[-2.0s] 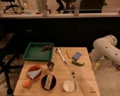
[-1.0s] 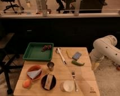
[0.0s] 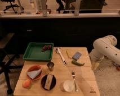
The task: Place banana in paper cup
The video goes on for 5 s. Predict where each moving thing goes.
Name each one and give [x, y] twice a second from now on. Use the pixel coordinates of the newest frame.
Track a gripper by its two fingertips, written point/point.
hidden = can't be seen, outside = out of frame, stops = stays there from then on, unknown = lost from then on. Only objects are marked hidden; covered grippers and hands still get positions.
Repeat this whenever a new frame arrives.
robot's right gripper: [93, 70]/[89, 56] [91, 66]/[83, 54] [88, 62]/[78, 52] [84, 55]/[73, 47] [80, 53]/[71, 45] [80, 53]/[71, 45] [80, 53]/[69, 46] [78, 52]/[67, 48] [76, 51]/[65, 48] [75, 50]/[63, 48] [73, 49]/[62, 48]

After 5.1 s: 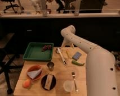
yellow banana: [69, 54] [69, 54] [69, 54] [69, 54] [69, 54] [69, 54] [69, 54] [69, 54] [69, 54] [68, 53] [68, 51]
robot's right gripper: [73, 49]/[62, 48] [71, 49]/[60, 48] [72, 51]/[61, 51] [73, 51]/[63, 51] [73, 51]/[63, 51] [74, 53]/[64, 53] [72, 53]/[66, 53] [69, 53]/[68, 53] [69, 53]/[69, 53] [69, 52]/[68, 52] [68, 50]/[67, 50]

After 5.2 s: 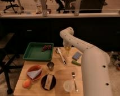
yellow banana: [67, 51] [68, 54] [68, 57] [69, 61] [69, 61] [68, 62] [69, 67] [70, 71] [70, 74] [69, 78] [68, 81]
robot's right gripper: [68, 50]/[67, 50] [68, 52]/[67, 52] [69, 56]/[68, 55] [69, 58]/[68, 58] [69, 59]/[69, 58] [69, 59]/[68, 59] [70, 64]/[69, 64] [71, 67]/[70, 67] [71, 70]/[70, 70] [70, 73]/[69, 72] [68, 76]/[67, 76]

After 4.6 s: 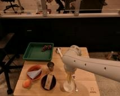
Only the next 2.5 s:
yellow banana: [69, 78] [67, 82] [68, 85] [68, 86] stops
robot's right gripper: [69, 73]/[69, 73] [68, 77]/[67, 76] [69, 80]/[68, 80] [69, 81]/[68, 81] stops

